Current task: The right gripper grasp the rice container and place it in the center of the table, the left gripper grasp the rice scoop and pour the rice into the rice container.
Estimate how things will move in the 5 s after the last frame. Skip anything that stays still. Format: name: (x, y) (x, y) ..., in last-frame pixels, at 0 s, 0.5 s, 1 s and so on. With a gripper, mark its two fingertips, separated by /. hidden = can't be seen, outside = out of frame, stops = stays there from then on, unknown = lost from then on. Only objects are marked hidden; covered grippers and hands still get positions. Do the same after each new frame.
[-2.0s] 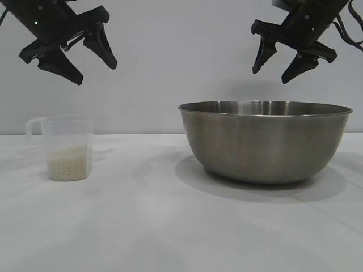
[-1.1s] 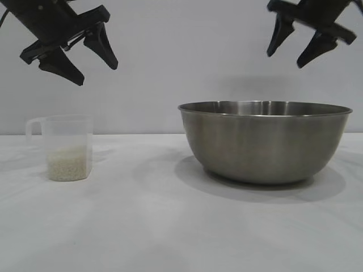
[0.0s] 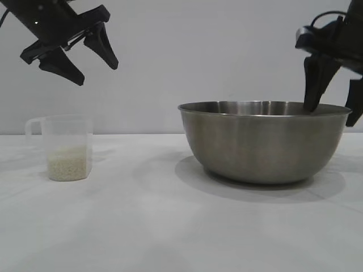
stainless steel bowl: (265, 140) (265, 138) (216, 143) (205, 148) stops
left gripper: (82, 84)/(116, 68) (82, 84)/(116, 68) (82, 84)/(116, 68) (83, 84)/(117, 68) (83, 84)/(117, 68) (84, 85)/(117, 68) (84, 85)/(117, 68) (85, 84)/(116, 69) (85, 84)/(116, 69) (84, 80)/(114, 66) (78, 59)/(108, 45)
right gripper: (309, 110)/(349, 125) (327, 130)/(336, 130) (281, 132)/(291, 134) (256, 133)/(289, 146) (284, 87)/(322, 97) (347, 18)/(362, 26) outside outside outside outside outside

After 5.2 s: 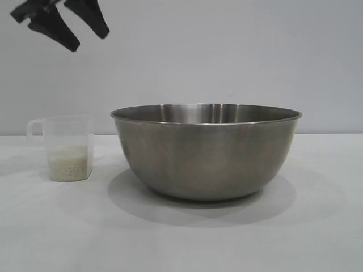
left gripper: (75, 50)/(105, 37) outside outside outside outside outside outside outside outside (10, 134)/(5, 126) (28, 138)/(14, 128)

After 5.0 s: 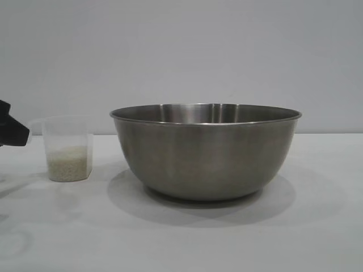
clear plastic measuring cup: (66, 147) (69, 147) (77, 146) (89, 144) (100, 136) (110, 89) (131, 41) (156, 36) (181, 30) (188, 39) (187, 44)
left gripper: (28, 138)/(14, 128) (40, 134)/(29, 124) (50, 131)/(50, 125) (67, 125)/(74, 124) (81, 118)/(89, 118) (88, 70)/(99, 69) (108, 17)/(125, 15) (140, 9)/(153, 8) (172, 1)/(180, 1) (188, 5)/(197, 1) (192, 9)/(202, 1)

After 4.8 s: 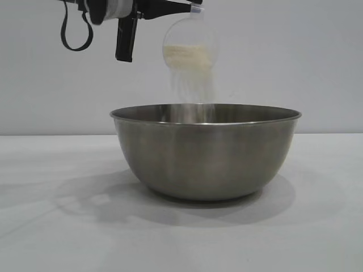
clear plastic measuring cup: (190, 43) (185, 44) (183, 44) (189, 24) (188, 20) hidden hidden (71, 72) (63, 110) (64, 146) (66, 144)
left gripper: (193, 8)/(202, 1) (192, 9)/(202, 2) (192, 10)/(202, 3) (193, 0)/(203, 0) (193, 0)/(203, 0) outside outside (73, 56)/(67, 54) (62, 90)/(57, 89) (60, 123)/(55, 122) (53, 133)/(39, 139)

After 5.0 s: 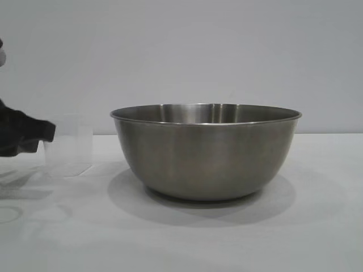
left gripper: (53, 133)/(39, 139) (16, 159)/(12, 137) outside (8, 181)/(7, 152) (14, 156)/(16, 128) (9, 48)/(3, 52) outside outside outside outside outside

